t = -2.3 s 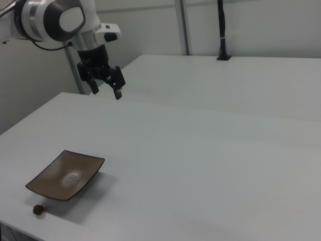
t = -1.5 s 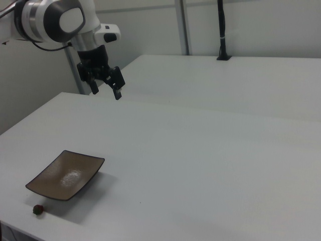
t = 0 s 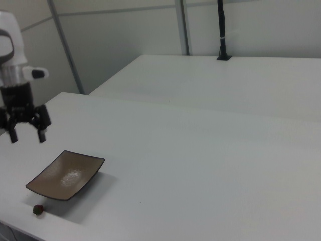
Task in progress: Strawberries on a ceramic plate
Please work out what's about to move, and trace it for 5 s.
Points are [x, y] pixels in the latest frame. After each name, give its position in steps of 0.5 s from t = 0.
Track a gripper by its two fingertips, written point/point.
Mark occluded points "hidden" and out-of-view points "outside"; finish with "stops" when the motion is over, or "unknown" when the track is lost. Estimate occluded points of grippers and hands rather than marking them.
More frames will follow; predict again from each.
gripper: [42, 142]/[16, 143] [35, 167]/[8, 167] [39, 184]/[13, 185] [39, 200]/[13, 203] [42, 206]/[18, 209] [40, 208]/[18, 210] [41, 209]/[20, 211] [43, 209]/[25, 210] [42, 213]/[28, 213] [42, 213]/[31, 213] [41, 213]/[33, 213]

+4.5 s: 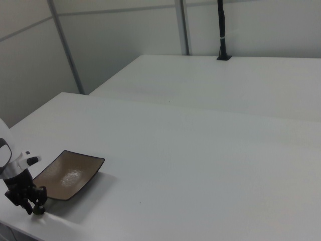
small red strawberry: [38, 210] [33, 210] [29, 209] [30, 201] [38, 179] [47, 158] [55, 160] [63, 167] [70, 173] [70, 176] [70, 177]
gripper: [42, 213]/[31, 213] [41, 213]/[33, 213] [38, 215]/[31, 216] [24, 205]/[15, 206] [26, 176]/[18, 177] [49, 158]/[41, 158] [62, 162]/[55, 161] [71, 171]/[64, 170] [74, 176]/[66, 174] [82, 159]/[62, 156] [95, 110]/[75, 106]

